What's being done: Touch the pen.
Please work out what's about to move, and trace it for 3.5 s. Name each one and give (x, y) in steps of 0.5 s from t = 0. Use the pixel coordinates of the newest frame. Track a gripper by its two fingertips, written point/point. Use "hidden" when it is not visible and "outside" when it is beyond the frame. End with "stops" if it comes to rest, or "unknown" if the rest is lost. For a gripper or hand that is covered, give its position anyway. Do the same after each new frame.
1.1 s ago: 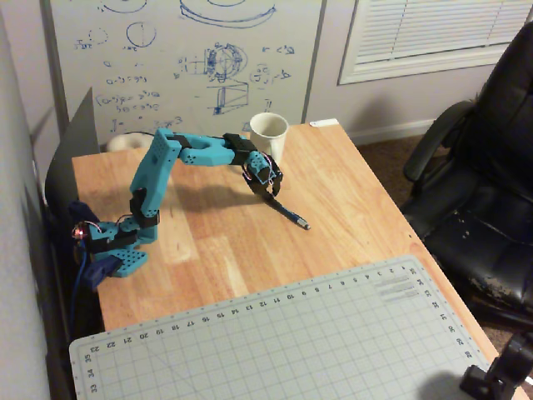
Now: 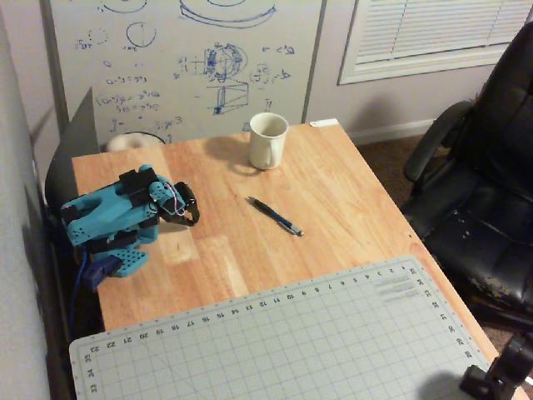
black and blue pen: (275, 216) (275, 216) (275, 216) (275, 216) (275, 216) (274, 216) (265, 216) (264, 216)
robot gripper: (192, 225)/(195, 223) (196, 220)/(199, 217) (238, 190)/(242, 187) (254, 199)/(257, 195) (269, 207)/(273, 204) (273, 211)/(277, 208) stops

